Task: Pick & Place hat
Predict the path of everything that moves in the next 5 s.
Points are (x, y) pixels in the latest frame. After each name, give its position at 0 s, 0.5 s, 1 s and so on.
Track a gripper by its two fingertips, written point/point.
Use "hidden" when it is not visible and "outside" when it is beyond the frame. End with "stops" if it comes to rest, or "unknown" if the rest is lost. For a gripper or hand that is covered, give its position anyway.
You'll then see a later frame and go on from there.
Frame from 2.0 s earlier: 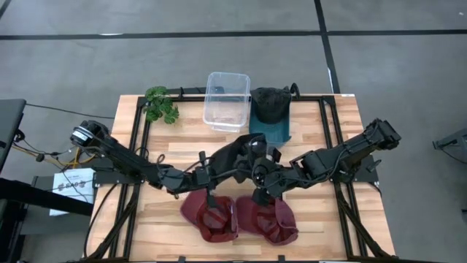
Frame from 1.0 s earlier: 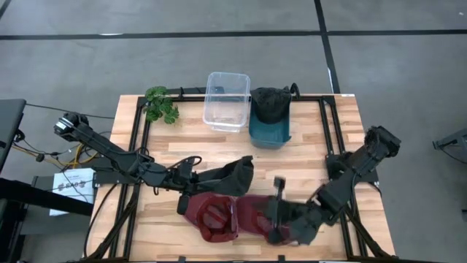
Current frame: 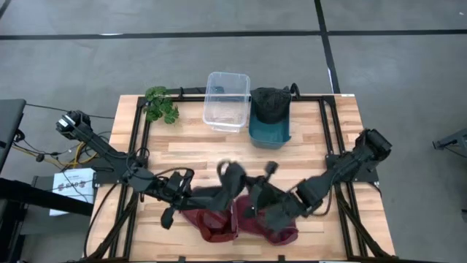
black cap: (221, 191) (221, 196) (220, 202) (220, 205) (221, 206) (221, 207) (222, 199) (224, 178) (225, 157) (225, 150) (224, 152)
robot's left gripper: (206, 205)/(206, 206) (205, 209)/(204, 210) (204, 209)/(204, 211) (204, 209)/(204, 211) (204, 209)/(204, 211) (202, 212)/(202, 214) (212, 200)/(211, 201) (212, 171)/(212, 172) (209, 163)/(209, 164) (202, 151)/(201, 152) (205, 157)/(204, 158)
robot's right gripper: (238, 176)/(238, 176) (246, 208)/(246, 208) (233, 197)/(233, 197) (219, 222)/(219, 222) (254, 194)/(254, 194) (257, 223)/(257, 223) (269, 213)/(269, 213) (276, 191)/(276, 191) (270, 176)/(270, 176) (269, 154)/(269, 154) (248, 155)/(249, 146)

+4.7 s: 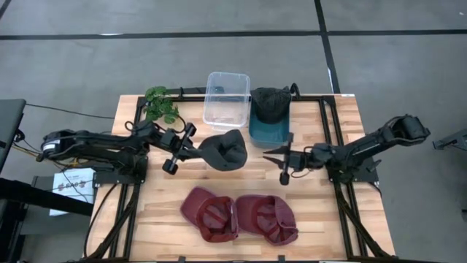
black cap: (224, 150) (224, 153) (225, 154) (225, 153) (225, 148) (235, 139) (252, 128) (268, 117) (272, 115) stops
robot's left gripper: (202, 155)/(202, 157) (205, 157)/(204, 158) (205, 157)/(204, 159) (204, 156)/(204, 158) (208, 146)/(206, 153) (210, 136)/(208, 147) stops
robot's right gripper: (262, 156)/(262, 153) (244, 160)/(245, 151) (244, 167)/(244, 158) (243, 163)/(243, 163) (242, 156)/(242, 156) (256, 122)/(256, 122) (279, 93)/(279, 93) (280, 96)/(280, 96) (276, 105)/(276, 105) (280, 98)/(280, 98) (278, 101)/(280, 96)

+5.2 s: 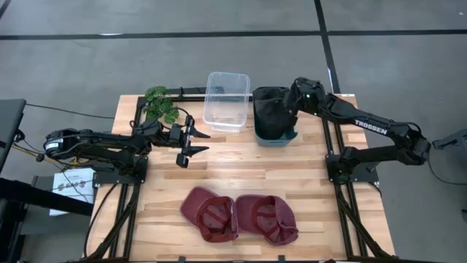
robot's left gripper: (211, 138)/(209, 148) (211, 138)/(210, 148) (210, 150)/(208, 158) (212, 165)/(209, 173) (215, 178)/(212, 186) (212, 199)/(206, 207) (209, 207)/(204, 216) (212, 209)/(207, 219) (213, 201)/(211, 211) (210, 189)/(209, 198) (211, 186)/(210, 193)
robot's right gripper: (279, 101)/(282, 93) (286, 101)/(291, 92) (273, 142)/(275, 134) (268, 166)/(269, 157) (263, 184)/(263, 175) (273, 206)/(272, 197) (293, 216)/(294, 208) (293, 229)/(294, 220) (288, 233)/(288, 224) stops

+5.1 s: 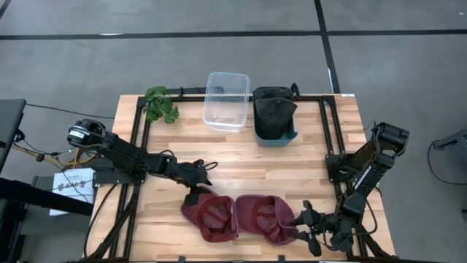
maroon cap: (211, 216) (211, 218) (213, 221) (215, 219) (227, 209) (237, 197) (240, 190) (241, 190) (242, 189) (241, 195) (240, 201)
robot's left gripper: (211, 186)/(210, 192) (208, 192)/(207, 197) (208, 197)/(208, 197) (201, 195)/(201, 196) (207, 186)/(207, 187) (222, 173)/(222, 173) (222, 174)/(222, 175) (221, 174)/(221, 175) (221, 175)/(221, 175) (220, 179)/(220, 180) (220, 183)/(219, 184)
robot's right gripper: (289, 236)/(288, 226) (289, 236)/(288, 227) (285, 234)/(284, 225) (273, 227)/(272, 217) (261, 212)/(261, 201) (251, 215)/(250, 204) (250, 178)/(253, 169) (263, 193)/(264, 183) (262, 198)/(264, 188) (261, 186)/(264, 175) (256, 183)/(259, 169)

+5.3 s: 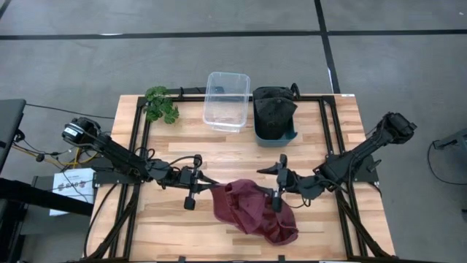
maroon cap: (239, 205) (242, 199) (246, 193) (248, 188) (250, 189) (250, 190) (250, 191) (250, 191) (252, 191) (266, 182) (259, 162)
robot's left gripper: (219, 185)/(219, 186) (219, 183)/(219, 184) (220, 182)/(219, 186) (220, 177)/(219, 189) (211, 197)/(205, 210) (211, 197)/(206, 209) (222, 195)/(218, 205) (223, 194)/(220, 205) (217, 192)/(213, 203) (219, 198)/(215, 209) (243, 197)/(241, 208)
robot's right gripper: (253, 186)/(256, 172) (253, 185)/(253, 183) (254, 183)/(254, 183) (254, 179)/(254, 179) (255, 178)/(255, 178) (257, 181)/(257, 181) (257, 181)/(257, 181) (256, 181)/(256, 181) (256, 177)/(256, 177) (270, 170)/(270, 170) (267, 148)/(267, 148)

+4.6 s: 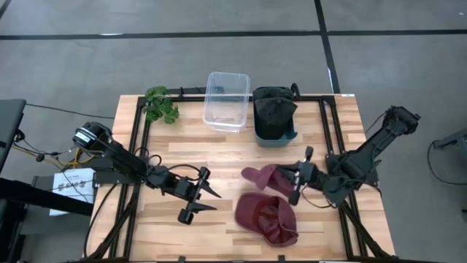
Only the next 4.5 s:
maroon cap: (270, 180) (257, 157) (243, 166) (236, 164) (243, 145) (257, 166) (259, 174) (262, 184) (260, 183) (257, 181)
robot's left gripper: (221, 198)/(217, 209) (248, 197)/(246, 208) (247, 175)/(250, 186) (247, 177)/(249, 187) (248, 190)/(248, 200) (251, 179)/(252, 187) (251, 178)/(252, 185) (251, 177)/(252, 184) (251, 179)/(252, 187) (251, 173)/(252, 180)
robot's right gripper: (274, 166)/(274, 166) (260, 148)/(260, 148) (241, 168)/(241, 168) (234, 161)/(234, 161) (247, 141)/(247, 141) (258, 160)/(258, 160) (265, 168)/(265, 168) (264, 172)/(264, 172) (258, 172)/(258, 172) (257, 178)/(257, 178)

